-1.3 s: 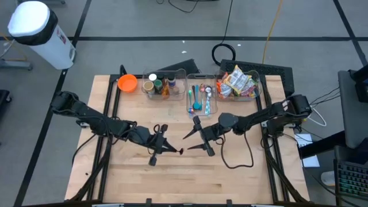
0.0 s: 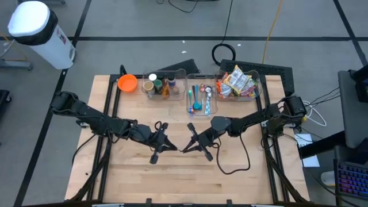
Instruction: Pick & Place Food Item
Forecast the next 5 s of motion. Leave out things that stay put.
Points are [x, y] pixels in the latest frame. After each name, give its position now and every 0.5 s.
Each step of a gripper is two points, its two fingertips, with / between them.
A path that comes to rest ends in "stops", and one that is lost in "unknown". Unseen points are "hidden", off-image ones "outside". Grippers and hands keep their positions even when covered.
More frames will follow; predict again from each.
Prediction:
small metal spoon: [180, 151] [187, 140] [194, 117] [199, 101] stops
robot's left gripper: [177, 148]/[177, 149] [179, 136]/[179, 146] [179, 136]/[178, 148] [179, 136]/[178, 148] [179, 136]/[177, 148] [178, 136]/[177, 148] [178, 136]/[177, 148] [178, 136]/[177, 148] [165, 128]/[163, 141] [139, 118]/[136, 130] [137, 116]/[135, 128]
robot's right gripper: [183, 152]/[183, 152] [189, 143]/[189, 143] [198, 120]/[198, 120] [200, 97]/[200, 97] [198, 94]/[198, 94] [197, 96]/[197, 95] [196, 96]/[198, 91] [204, 94]/[205, 88] [225, 96]/[226, 90] [230, 107]/[230, 100] [230, 112]/[230, 106]

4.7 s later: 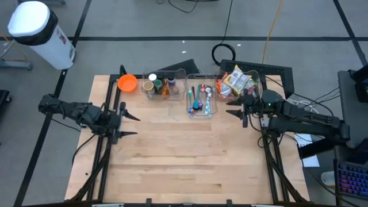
robot's left gripper: [141, 120]/[139, 132] [134, 114]/[133, 125] [139, 114]/[139, 125] stops
robot's right gripper: [228, 109]/[228, 102] [235, 111]/[235, 105] [235, 114]/[234, 107] [232, 116]/[232, 110] [231, 119]/[230, 112] stops

